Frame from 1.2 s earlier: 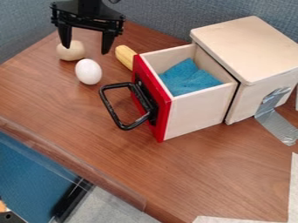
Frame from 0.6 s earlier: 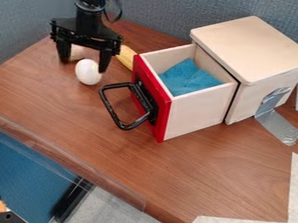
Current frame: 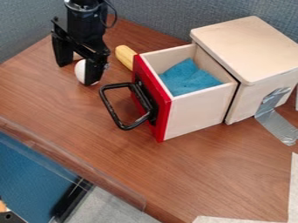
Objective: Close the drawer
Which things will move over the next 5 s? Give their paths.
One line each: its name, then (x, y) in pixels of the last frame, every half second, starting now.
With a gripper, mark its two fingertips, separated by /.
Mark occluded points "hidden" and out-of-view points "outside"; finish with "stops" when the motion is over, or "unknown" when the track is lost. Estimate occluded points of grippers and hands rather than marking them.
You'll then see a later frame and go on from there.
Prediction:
wooden drawer with red front and black handle: (176, 91) (176, 91) (176, 91) (175, 91) (174, 91) (186, 88) (189, 88) (195, 86) (209, 82) (223, 78) (235, 74)
black robot gripper: (64, 65)/(90, 85) (57, 82)/(76, 108) (54, 101)/(79, 126) (70, 101)/(98, 123) (84, 96)/(111, 117) (110, 85)/(140, 101) (102, 78)/(133, 92) (112, 82)/(143, 94) (136, 87)/(167, 97) (153, 86)/(187, 95) (169, 87)/(204, 96)

